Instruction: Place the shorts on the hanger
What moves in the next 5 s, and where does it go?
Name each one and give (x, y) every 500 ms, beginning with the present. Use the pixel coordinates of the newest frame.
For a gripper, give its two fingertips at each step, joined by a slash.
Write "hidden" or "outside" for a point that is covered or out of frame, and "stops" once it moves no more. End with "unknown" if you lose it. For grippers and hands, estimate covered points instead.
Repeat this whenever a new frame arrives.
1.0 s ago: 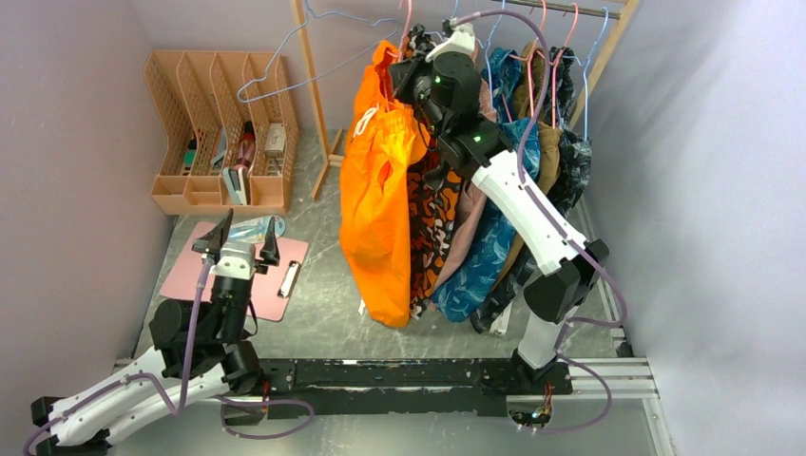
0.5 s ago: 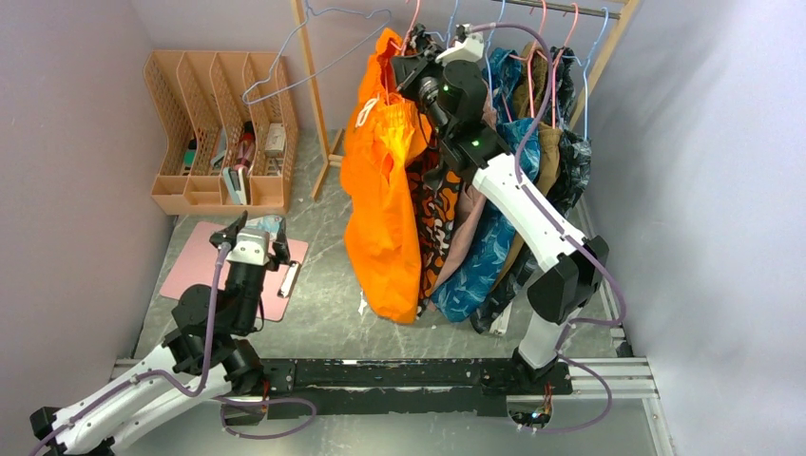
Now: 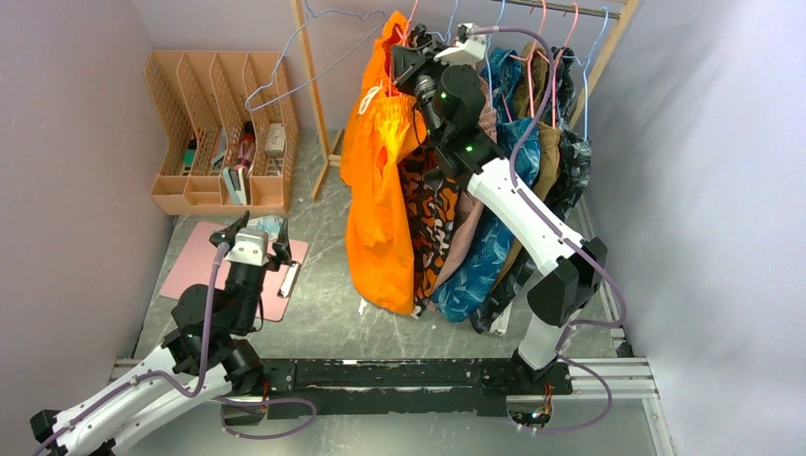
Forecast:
pink wire hanger: (399, 50) (395, 45) (393, 41) (395, 37) (394, 35) (386, 35) (376, 44) (387, 59) (391, 59) (394, 58) (387, 57)
robot's right gripper: (396, 47)/(396, 47) (392, 45)/(392, 45) (389, 44)/(389, 44) (389, 38)/(389, 38) (394, 35)/(394, 35) (387, 33)/(387, 33) (367, 41)/(371, 43) (355, 41)/(382, 50) (367, 63)/(399, 70) (383, 72)/(402, 75) (384, 77)/(386, 77)

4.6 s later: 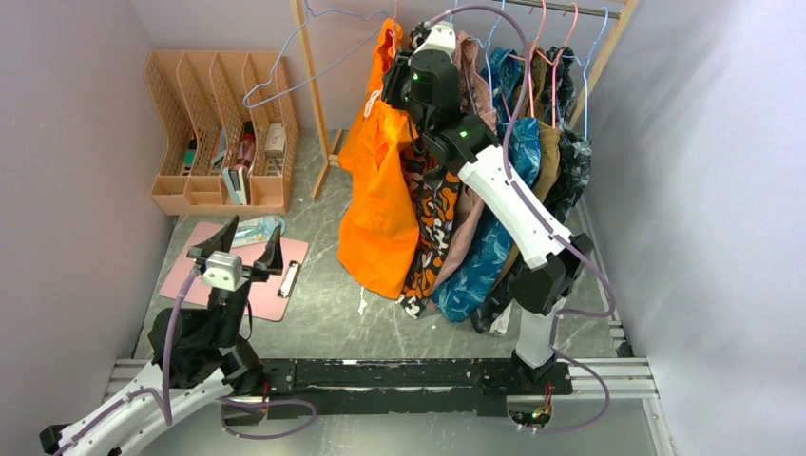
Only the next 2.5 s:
pink wire hanger: (394, 58) (384, 57) (375, 55) stops
robot's left gripper: (239, 213)/(279, 222) (240, 213)/(279, 222) (240, 213)/(279, 222) (255, 212)/(295, 222) (294, 225)/(333, 231) (265, 213)/(299, 207)
robot's right gripper: (385, 75)/(396, 77) (381, 74)/(381, 74) (369, 87)/(390, 93) (393, 106)/(428, 104) (427, 179)/(464, 169) (443, 167)/(482, 162)

